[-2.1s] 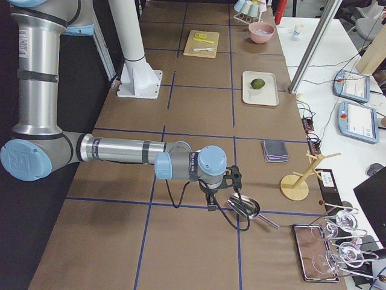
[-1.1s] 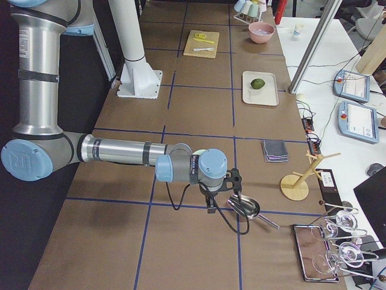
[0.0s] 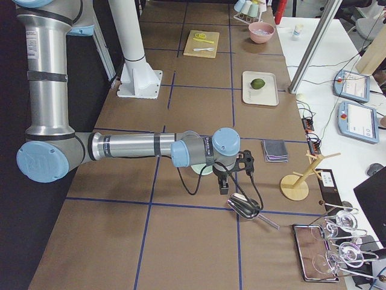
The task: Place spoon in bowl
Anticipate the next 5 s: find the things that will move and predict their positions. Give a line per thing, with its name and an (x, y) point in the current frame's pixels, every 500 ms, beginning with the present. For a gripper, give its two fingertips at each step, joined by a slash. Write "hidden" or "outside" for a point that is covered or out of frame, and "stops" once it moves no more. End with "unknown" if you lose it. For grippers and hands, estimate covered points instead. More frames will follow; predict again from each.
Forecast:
light green bowl: (204, 163) (204, 163) (204, 163) (204, 163) (206, 153) (209, 128) (209, 108) (208, 88) (208, 79) stops
robot's right gripper: (220, 169)/(222, 189) (211, 163)/(210, 181) (203, 165)/(202, 181) (201, 170)/(200, 182) (203, 168)/(202, 169) (212, 131)/(212, 132) (212, 93)/(211, 93) (205, 85)/(205, 86) (206, 86)/(205, 87) (206, 85)/(205, 88) (210, 76)/(207, 87)

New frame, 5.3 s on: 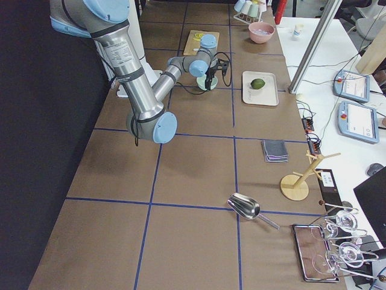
white plastic spoon: (204, 50) (204, 50) (204, 50) (204, 50) (204, 50) (204, 50) (204, 49) (203, 48) (203, 47) (204, 60) (203, 71)
robot's left gripper: outside (212, 15)/(211, 21) (206, 34)/(206, 41) (204, 44)/(205, 51) (202, 47)/(202, 54) (202, 48)/(202, 52) (201, 49)/(201, 51) (198, 45)/(198, 46) (199, 47)/(199, 48) (201, 61)/(202, 62) (200, 71)/(200, 73)
robot's right gripper: (214, 80)/(211, 92) (220, 97)/(221, 109) (224, 118)/(228, 131) (223, 132)/(228, 147) (223, 133)/(227, 148) (223, 132)/(227, 148) (223, 133)/(227, 149) (222, 133)/(227, 149) (222, 135)/(226, 150) (222, 138)/(226, 154) (222, 138)/(226, 154)

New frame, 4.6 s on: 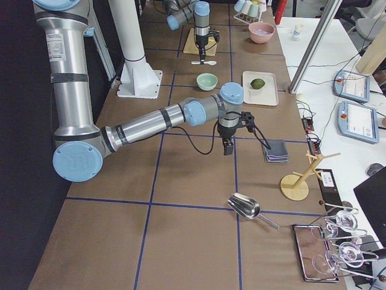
white plastic spoon: (204, 63) (203, 73) (202, 80) stops
robot's left gripper: (201, 64)/(202, 66) (200, 72)/(200, 73) (199, 70)/(199, 74) (203, 55)/(204, 61) (214, 27)/(211, 34) (218, 4)/(215, 9) outside outside outside stops
robot's right gripper: (222, 138)/(226, 154) (222, 138)/(227, 154) (223, 138)/(227, 155) (221, 144)/(225, 161) (219, 173)/(223, 193) (217, 193)/(221, 215) (220, 180)/(222, 202) (219, 177)/(219, 199) stops

